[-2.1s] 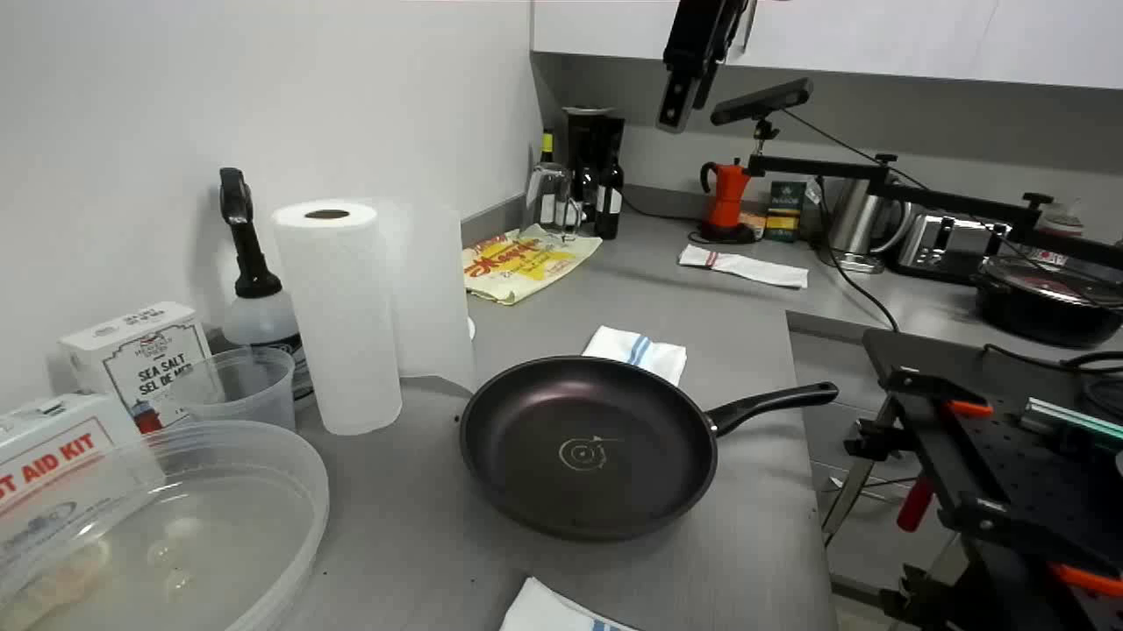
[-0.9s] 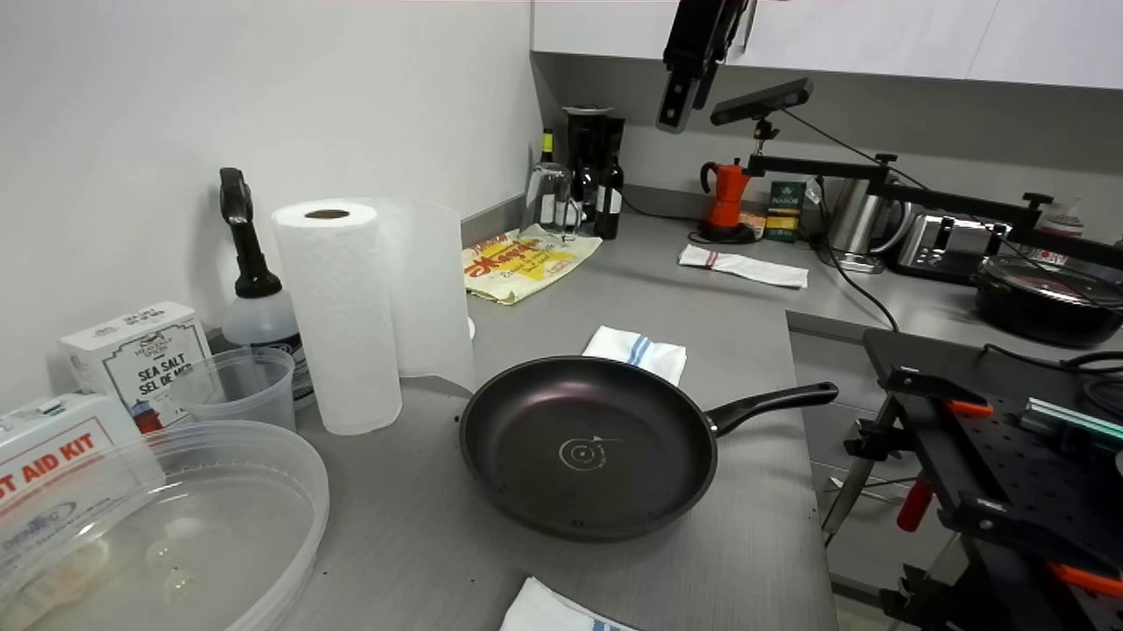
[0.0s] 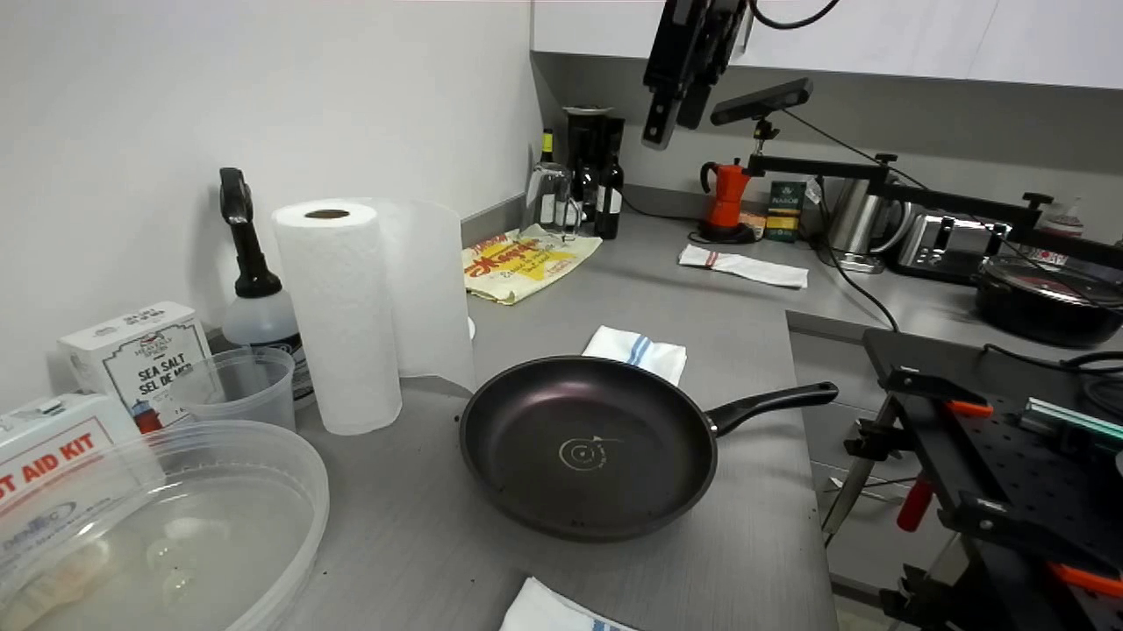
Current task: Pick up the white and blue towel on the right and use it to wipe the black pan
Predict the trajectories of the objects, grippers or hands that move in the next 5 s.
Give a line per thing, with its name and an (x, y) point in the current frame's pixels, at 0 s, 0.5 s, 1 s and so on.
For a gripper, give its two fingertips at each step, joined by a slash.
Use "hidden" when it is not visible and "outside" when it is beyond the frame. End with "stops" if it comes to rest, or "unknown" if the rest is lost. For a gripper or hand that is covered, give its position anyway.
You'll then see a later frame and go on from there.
gripper: (681, 125)/(650, 146) (658, 164)/(605, 179) (640, 187)/(578, 194) (652, 203)/(592, 208) (652, 208)/(598, 213) (667, 227)/(622, 237) (673, 254)/(629, 264) (680, 281)/(635, 290) (678, 299)/(631, 306) (670, 310)/(623, 315) (669, 325)/(623, 330)

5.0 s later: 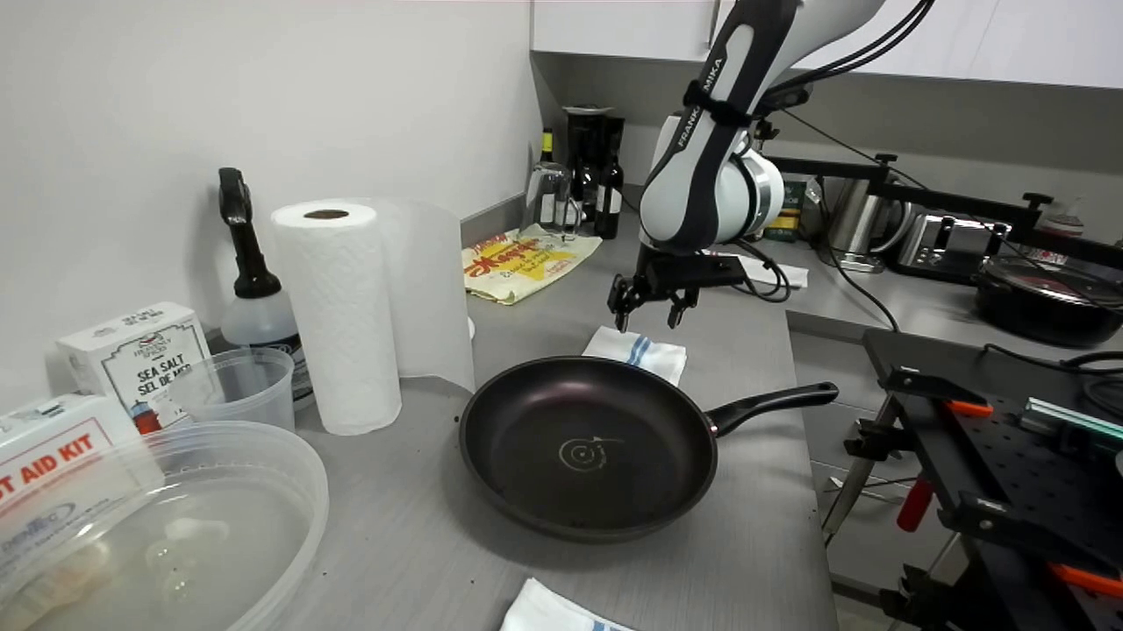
gripper: (669, 325)/(623, 330) (658, 338)/(612, 342) (661, 344)/(614, 346) (668, 352)/(620, 354) (663, 360)/(615, 363) (662, 365)/(614, 367) (653, 366)/(618, 368) (640, 367)/(629, 368) (640, 367)/(629, 367) (640, 362)/(620, 362) (631, 362)/(626, 362)

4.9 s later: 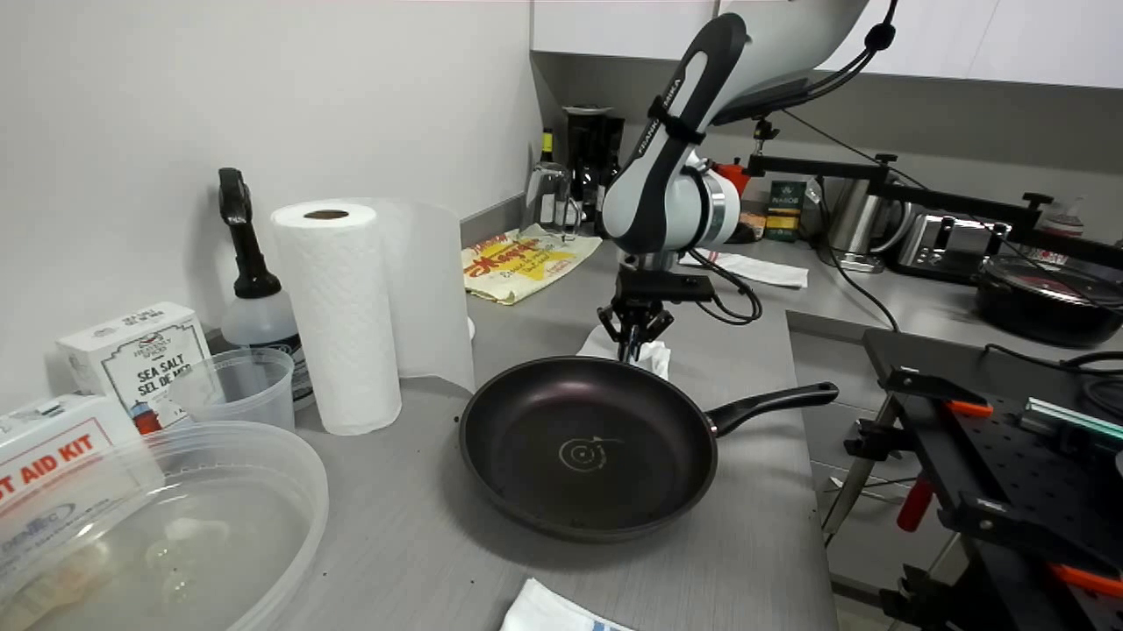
white towel with blue stripes: (625, 354) (607, 340) (589, 326) (561, 289) (560, 283) (577, 301) (598, 323) (619, 346) (620, 361) (617, 373) (612, 383)
gripper: (631, 362)/(626, 362) (630, 362)/(626, 362) (608, 333)/(604, 332) (570, 272)/(566, 272) (561, 264)/(557, 263) (591, 280)/(586, 281) (626, 308)/(622, 310) (631, 330)/(627, 331) (626, 346)/(623, 348) (621, 361)/(618, 363) (618, 373)/(615, 375)

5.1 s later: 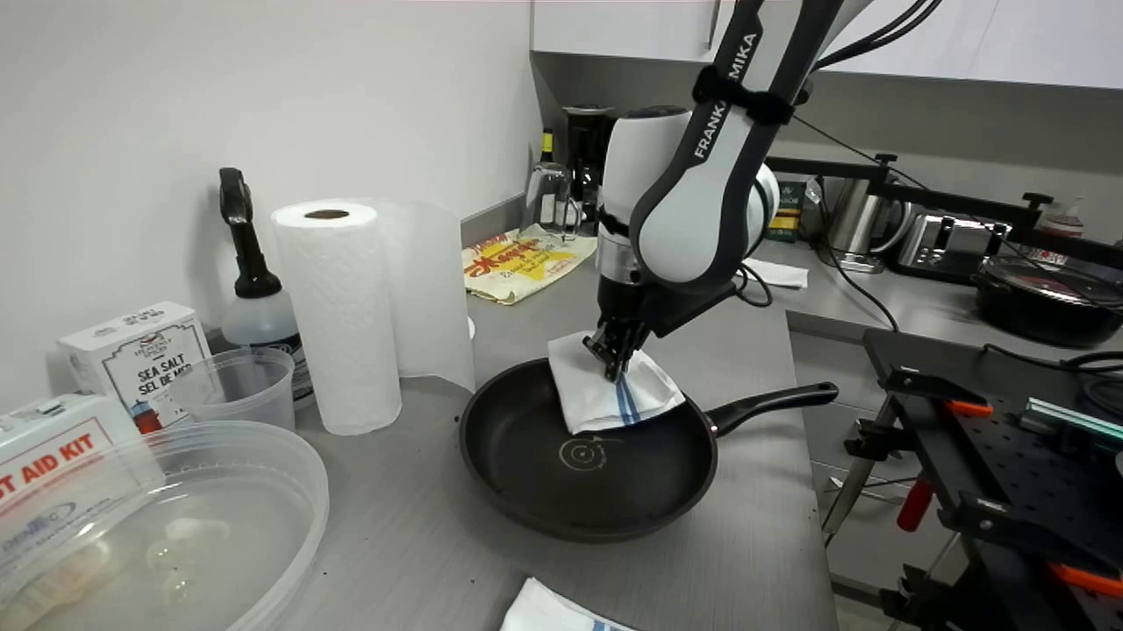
white towel with blue stripes: (611, 386) (609, 387) (611, 387) (611, 391) (611, 409) (612, 426) (604, 459) (600, 486) (605, 508) (591, 532) (519, 505)
black frying pan: (598, 445) (598, 445) (598, 445) (598, 445) (598, 445) (598, 445) (598, 445) (599, 447) (600, 456) (602, 473) (602, 477)
gripper: (616, 377)/(613, 379) (614, 384)/(610, 386) (616, 384)/(613, 387) (616, 386)/(613, 388) (621, 397)/(618, 399) (622, 418)/(619, 421) (609, 463)/(605, 465) (607, 497)/(602, 500) (617, 542)/(612, 544) (605, 566)/(599, 569) (528, 492)/(522, 494)

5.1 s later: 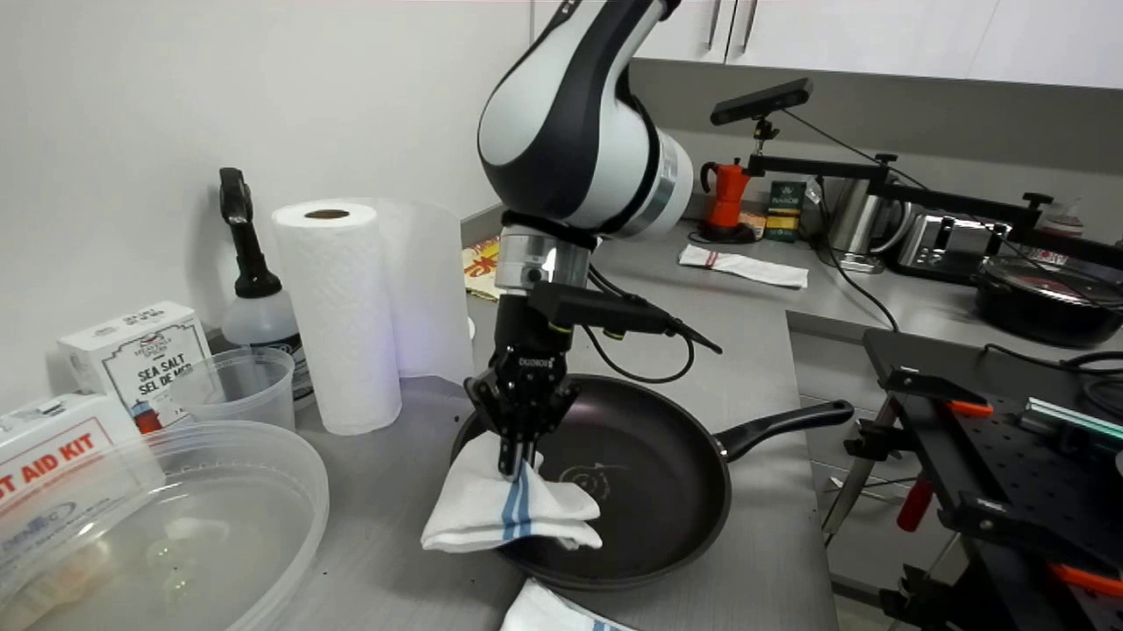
white towel with blue stripes: (507, 500) (534, 425) (562, 352) (580, 328) (596, 332) (612, 335) (620, 343) (622, 349) (625, 353) stops
gripper: (522, 481)/(516, 482) (538, 407)/(533, 408) (570, 327)/(566, 329) (590, 292)/(586, 293) (602, 299)/(599, 300) (616, 316)/(612, 317) (627, 331)/(623, 332) (630, 340)/(626, 341) (632, 345)/(628, 346) (635, 352)/(630, 353) (639, 342)/(610, 350)

